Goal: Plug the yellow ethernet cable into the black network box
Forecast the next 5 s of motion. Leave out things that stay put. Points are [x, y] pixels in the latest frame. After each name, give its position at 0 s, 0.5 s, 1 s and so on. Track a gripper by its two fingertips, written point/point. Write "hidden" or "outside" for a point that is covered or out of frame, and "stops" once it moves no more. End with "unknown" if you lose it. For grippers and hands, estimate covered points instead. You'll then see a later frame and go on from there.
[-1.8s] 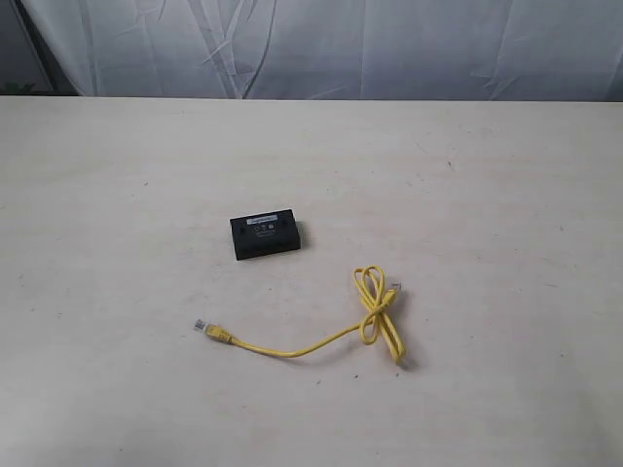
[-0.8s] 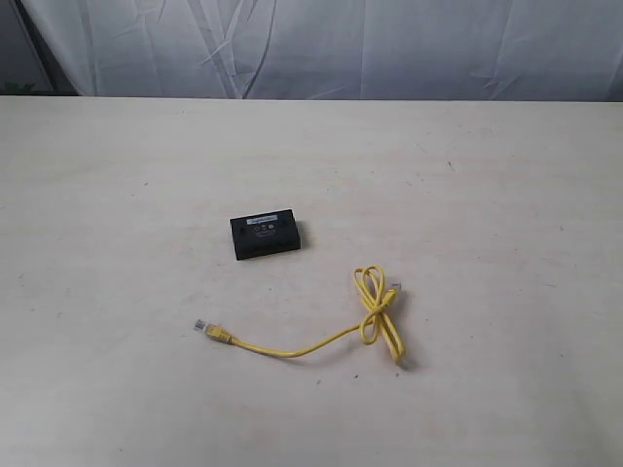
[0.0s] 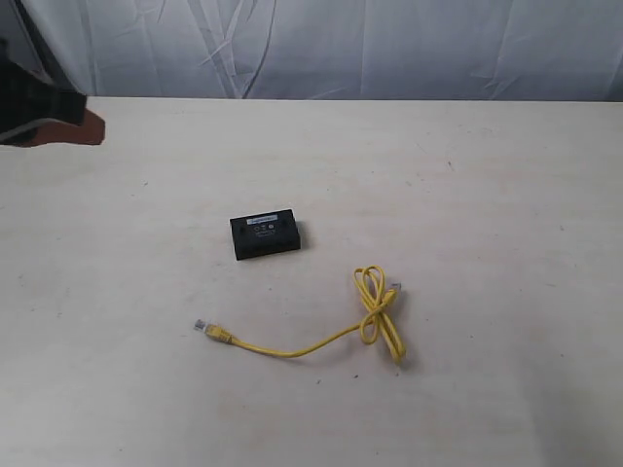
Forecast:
robot's left gripper: [93, 129]/[93, 129] [212, 157]/[213, 157] [245, 165]/[245, 165] [256, 177]/[256, 177] [260, 173]/[260, 173] [263, 174]/[263, 174] [263, 203]/[263, 204] [265, 215]/[265, 216] [262, 219]/[262, 219] stops
robot's right gripper: outside outside outside [498, 202]/[498, 202] [319, 258]/[319, 258] [273, 280]/[273, 280] [268, 299]/[268, 299] [261, 314]/[264, 309] [203, 351]/[222, 306] [216, 359]/[232, 316] [215, 372]/[229, 330]

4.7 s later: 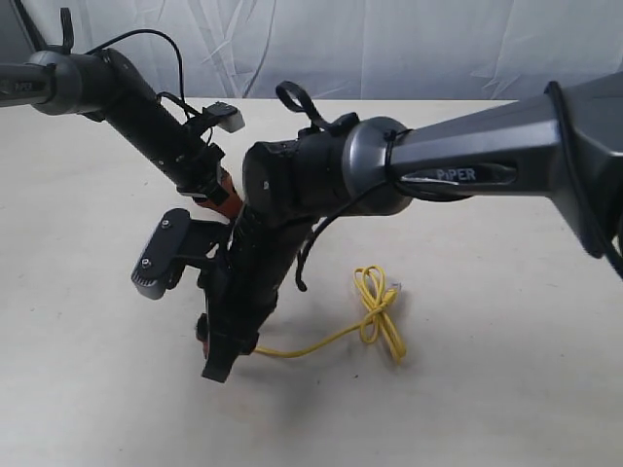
yellow ethernet cable: [344, 322] [344, 322] [348, 318] [390, 304] [410, 299] [403, 303] [401, 298] [399, 297] stops
robot's right gripper: [209, 364]/[224, 321] [213, 367]/[227, 325] [221, 346]/[224, 335] [280, 302]/[287, 293] [296, 287]/[304, 281] [290, 297]/[299, 293] [290, 277]/[299, 274] [287, 271]/[296, 268] [286, 276]/[295, 273] [284, 267]/[293, 265] [288, 271]/[296, 267]

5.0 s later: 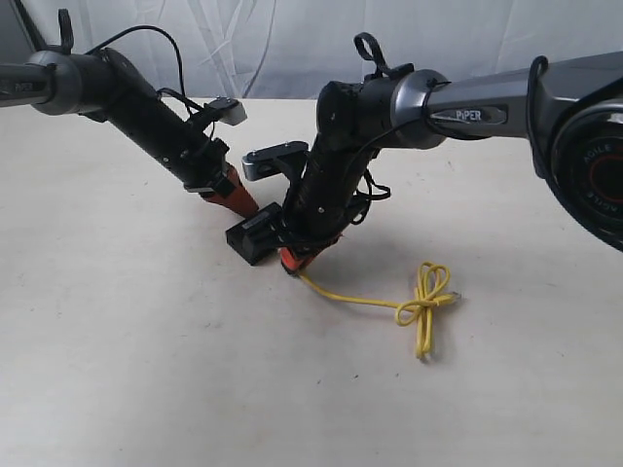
yellow ethernet cable: [394, 297] [400, 291] [397, 292] [395, 291] [394, 289] [393, 286] [392, 284] [394, 285] [402, 289] stops
robot's left gripper: [269, 214]/[269, 214] [269, 214]/[269, 214] [269, 214]/[269, 214] [269, 215]/[269, 215] [268, 214]/[268, 214] [268, 212]/[268, 212] [268, 212]/[269, 212] [269, 209]/[269, 209] [271, 211]/[273, 214] [260, 208]/[264, 210] [252, 194]/[252, 194]
robot's right gripper: [288, 271]/[296, 267] [294, 258]/[302, 254] [285, 267]/[293, 261] [285, 269]/[293, 264] [284, 258]/[292, 253] [283, 255]/[290, 250] [286, 253]/[293, 248] [285, 255]/[292, 249] [276, 263]/[304, 242] [291, 258]/[321, 232] [328, 228]/[341, 216]

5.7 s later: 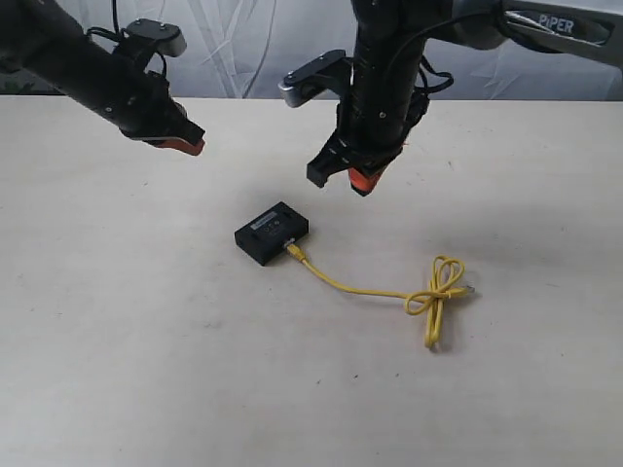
robot's left gripper: [211, 144]/[212, 144] [165, 116]/[166, 116] [77, 35]/[78, 35] outside outside outside outside outside outside outside outside
robot's right gripper: [362, 191]/[362, 191] [441, 154]/[441, 154] [551, 139]/[551, 139] [620, 62]/[620, 61] outside outside outside stops

